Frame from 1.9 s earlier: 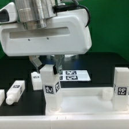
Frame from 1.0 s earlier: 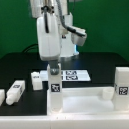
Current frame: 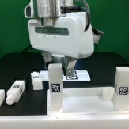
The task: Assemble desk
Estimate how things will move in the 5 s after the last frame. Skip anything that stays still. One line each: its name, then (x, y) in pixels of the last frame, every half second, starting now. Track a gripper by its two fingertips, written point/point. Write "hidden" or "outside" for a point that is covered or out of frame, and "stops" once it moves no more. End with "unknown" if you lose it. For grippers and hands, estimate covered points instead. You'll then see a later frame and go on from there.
gripper: (51, 69)/(66, 75) (44, 74)/(70, 76) (51, 75)/(62, 76) (55, 75)/(60, 77) (61, 75)/(62, 78) (51, 75)/(68, 78) (44, 75)/(70, 75) (48, 75)/(65, 75) (51, 75)/(59, 77) (54, 75)/(53, 78) (50, 75)/(62, 78)

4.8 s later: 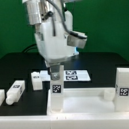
gripper: (52, 75)/(55, 78) (47, 75)/(64, 78) (48, 77)/(74, 77) (53, 77)/(63, 78) (57, 77)/(59, 80) (54, 77)/(62, 79) (47, 77)/(68, 79) (46, 77)/(66, 76) (50, 75)/(59, 77) stops

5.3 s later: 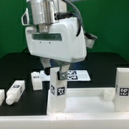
white desk leg: (58, 89) (58, 89) (58, 89) (58, 89) (58, 90) (58, 90) (58, 90) (58, 90) (58, 90) (57, 90) (55, 90)
gripper: (50, 75)/(60, 78) (48, 74)/(72, 75) (46, 76)/(73, 74) (49, 78)/(67, 75) (52, 77)/(63, 77) (52, 76)/(61, 78) (58, 77)/(58, 80) (54, 74)/(70, 79) (47, 75)/(73, 76) (43, 76)/(65, 75) (49, 75)/(60, 76)

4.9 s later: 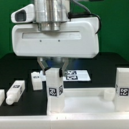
white desk leg: (123, 90) (123, 89) (123, 89) (123, 90) (123, 90) (123, 90) (123, 89) (122, 88) (121, 90) (120, 90) (120, 90)
gripper: (49, 75)/(60, 76) (50, 75)/(56, 77) (57, 74)/(55, 77) (58, 74)/(55, 79) (55, 74)/(66, 79) (46, 77)/(70, 79) (52, 78)/(62, 79) (56, 77)/(59, 80) (61, 77)/(58, 80) (62, 76)/(54, 81) (74, 62)/(65, 69)

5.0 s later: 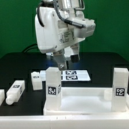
white desk leg: (54, 89) (54, 89) (54, 89) (54, 89) (54, 89) (54, 89) (54, 89) (54, 89) (57, 89) (59, 91) (69, 90)
white desk leg: (120, 90) (120, 90) (120, 90) (120, 90) (120, 90) (120, 90) (120, 90) (120, 90) (122, 88) (118, 83) (111, 77)
white desk top: (86, 102) (86, 102) (86, 102) (86, 102) (86, 102) (86, 102) (86, 102) (87, 102) (88, 100) (83, 99) (79, 97)
gripper: (74, 62)/(65, 69) (82, 62)/(77, 69) (88, 65)/(87, 74) (88, 72)/(87, 81) (88, 75)/(88, 85) (85, 80)/(86, 89) (87, 87)/(87, 97) (87, 91)/(88, 95) (88, 91)/(88, 92) (76, 90)/(77, 91) (67, 88)/(69, 89)

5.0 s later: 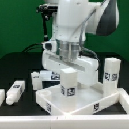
white desk leg: (69, 90) (100, 89) (119, 86) (118, 80) (111, 76) (103, 75) (104, 76) (110, 76) (111, 76) (110, 77) (110, 78)
white desk leg: (111, 77) (106, 71) (98, 69) (76, 67) (52, 66) (48, 71) (51, 75) (57, 75) (57, 75) (56, 78) (56, 79)
white desk top: (79, 97) (86, 97) (92, 97) (84, 94) (75, 92) (74, 95) (82, 100) (88, 101) (89, 101) (88, 102) (88, 103)
gripper: (67, 88)/(69, 89) (62, 89)/(64, 89) (64, 94)/(67, 94) (57, 94)/(59, 94) (62, 96)/(63, 95) (72, 99)/(72, 99) (74, 106)/(74, 105) (83, 109)/(82, 109) (84, 109)/(84, 108) (83, 102)/(83, 96) (64, 84)/(72, 78)

